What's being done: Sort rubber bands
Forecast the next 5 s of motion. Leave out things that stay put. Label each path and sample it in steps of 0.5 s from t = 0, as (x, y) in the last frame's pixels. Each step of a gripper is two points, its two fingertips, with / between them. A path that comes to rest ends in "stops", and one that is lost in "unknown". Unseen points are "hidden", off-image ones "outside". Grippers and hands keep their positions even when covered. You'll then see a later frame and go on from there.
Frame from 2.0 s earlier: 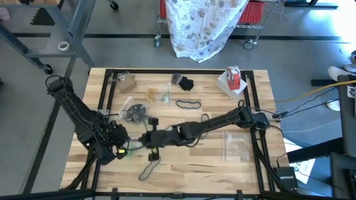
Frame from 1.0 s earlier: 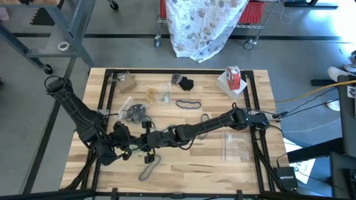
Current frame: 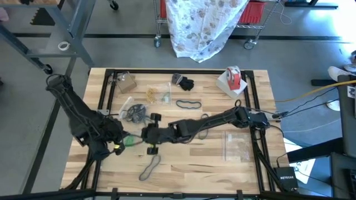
clear bag of green rubber bands: (129, 142) (126, 139) (126, 139) (127, 139) (132, 143) (137, 146) (137, 145) (137, 144) (137, 142) (136, 143) (134, 144)
robot's left gripper: (130, 134)/(130, 134) (126, 132)/(126, 132) (127, 132)/(127, 132) (127, 132)/(127, 132) (132, 135)/(132, 135) (139, 139)/(139, 139) (138, 137)/(138, 137) (140, 138)/(140, 138) (137, 135)/(137, 135) (134, 136)/(134, 136) (132, 139)/(132, 139)
robot's right gripper: (141, 134)/(142, 129) (149, 132)/(150, 128) (151, 130)/(152, 128) (149, 131)/(149, 131) (138, 149)/(138, 149) (137, 145)/(137, 145) (140, 146)/(140, 146) (138, 145)/(138, 145) (140, 143)/(139, 139) (157, 120)/(157, 116) (160, 114)/(161, 112)

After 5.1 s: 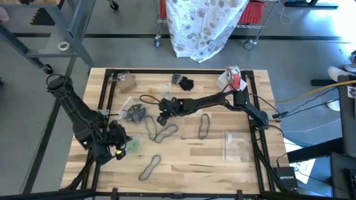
clear bag of green rubber bands: (133, 144) (135, 144) (135, 143) (135, 143) (135, 143) (135, 143) (135, 143) (135, 143) (135, 143) (137, 143) (141, 143)
clear bag of yellow rubber bands: (159, 93) (155, 89) (152, 88) stops
thin green rubber band: (166, 98) (166, 98) hidden hidden hidden (157, 113) (157, 113) (157, 113) hidden (145, 138) (147, 138)
robot's left gripper: (133, 138)/(133, 138) (134, 136)/(134, 136) (134, 137)/(134, 137) (134, 137)/(134, 137) (134, 137)/(134, 137) (134, 137)/(134, 137) (134, 137)/(134, 137) (134, 136)/(134, 136) (134, 136)/(134, 136) (136, 137)/(136, 137) (145, 139)/(145, 139)
robot's right gripper: (161, 113)/(163, 111) (160, 88)/(163, 86) (164, 96)/(167, 94) (164, 100)/(166, 98) (164, 109)/(164, 109) (161, 129)/(161, 129) (155, 116)/(159, 111) (158, 116)/(161, 111) (160, 120)/(160, 120) (147, 148)/(147, 147) (143, 145)/(143, 145)

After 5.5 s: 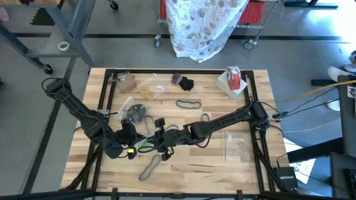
clear bag of green rubber bands: (145, 143) (145, 144) (144, 147) (143, 148) (144, 149) (145, 149) (146, 150) (146, 148) (149, 149) (149, 147) (149, 146)
thin green rubber band: (148, 138) (149, 141) (145, 146) (144, 147) (145, 148) (145, 150) (146, 151) (146, 148) (149, 151) hidden (149, 147)
robot's left gripper: (146, 137)/(146, 137) (145, 139)/(145, 139) (145, 144)/(145, 144) (145, 144)/(145, 144) (145, 145)/(145, 145) (145, 147)/(145, 147) (145, 148)/(145, 148) (144, 146)/(144, 146) (140, 138)/(139, 144) (147, 138)/(148, 147) (149, 141)/(150, 143)
robot's right gripper: (147, 140)/(147, 139) (154, 142)/(152, 135) (150, 149)/(149, 143) (149, 145)/(149, 145) (149, 142)/(149, 141) (154, 150)/(153, 142) (147, 148)/(146, 144) (148, 144)/(148, 144) stops

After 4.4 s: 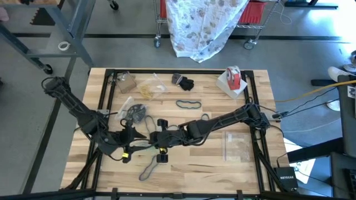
robot's left gripper: (146, 138)/(146, 147) (149, 139)/(150, 144) (149, 142)/(149, 142) (149, 143)/(149, 143) (149, 144)/(149, 144) (149, 143)/(149, 143) (149, 138)/(149, 141) (148, 140)/(148, 144) (150, 139)/(151, 142) (148, 139)/(148, 139) (145, 141)/(145, 141)
robot's right gripper: (149, 142)/(149, 142) (149, 142)/(149, 142) (150, 142)/(150, 140) (158, 147)/(159, 139) (150, 147)/(150, 141) (149, 139)/(149, 139) (150, 138)/(150, 138) (150, 139)/(150, 139) (150, 139)/(150, 139) (154, 132)/(154, 132) (158, 126)/(158, 126)

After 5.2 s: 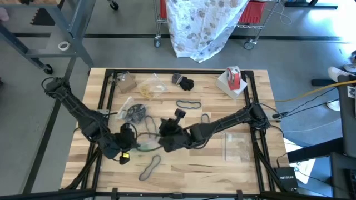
clear bag of green rubber bands: (148, 144) (146, 146) (143, 150) (144, 153) (145, 150) (145, 148) (144, 147) (143, 146) (143, 146) (145, 145) (155, 145)
thin green rubber band: (146, 146) (144, 147) (142, 152) (144, 156) (146, 153) (145, 149) (144, 147) (143, 147) (143, 147) (145, 145) (155, 145)
robot's left gripper: (141, 144)/(141, 144) (140, 145)/(140, 145) (137, 148)/(137, 148) (141, 149)/(141, 149) (143, 146)/(143, 146) (142, 145)/(142, 146) (140, 145)/(140, 145) (135, 145)/(135, 145) (132, 145)/(132, 145) (128, 141)/(128, 141) (125, 138)/(125, 138)
robot's right gripper: (161, 120)/(161, 120) (162, 137)/(162, 136) (149, 151)/(149, 141) (143, 150)/(143, 143) (143, 145)/(143, 145) (143, 144)/(143, 144) (144, 144)/(144, 144) (146, 142)/(146, 142) (150, 139)/(150, 139) (153, 138)/(153, 138) (161, 138)/(161, 138)

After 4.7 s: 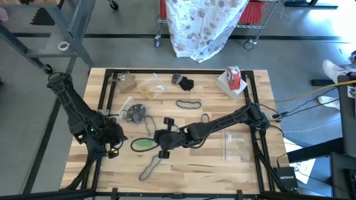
clear bag of green rubber bands: (145, 144) (161, 146) hidden hidden (214, 107) stops
thin green rubber band: (145, 144) (161, 146) hidden hidden hidden (217, 103) stops
empty clear zip bag: (237, 146) (237, 146) (237, 146) (237, 146) (237, 146) (231, 147) (216, 149) (201, 152) (196, 152) (193, 152) (191, 152)
robot's left gripper: (126, 139)/(126, 139) (126, 139)/(126, 139) (130, 141)/(130, 141) (131, 142)/(131, 142) (131, 141)/(131, 142) (132, 141)/(132, 141) (137, 140)/(137, 140) (157, 149)/(157, 149) (173, 152)/(173, 153) (177, 151)/(177, 154) (176, 156)/(176, 159)
robot's right gripper: (155, 138)/(155, 138) (169, 139)/(169, 139) (201, 109)/(201, 109) (221, 91)/(222, 90) (215, 123)/(221, 117) (220, 152)/(226, 148) (209, 157)/(214, 154) (181, 159)/(185, 155) (186, 159)/(189, 152) (182, 160)/(185, 153) (179, 161)/(182, 155)

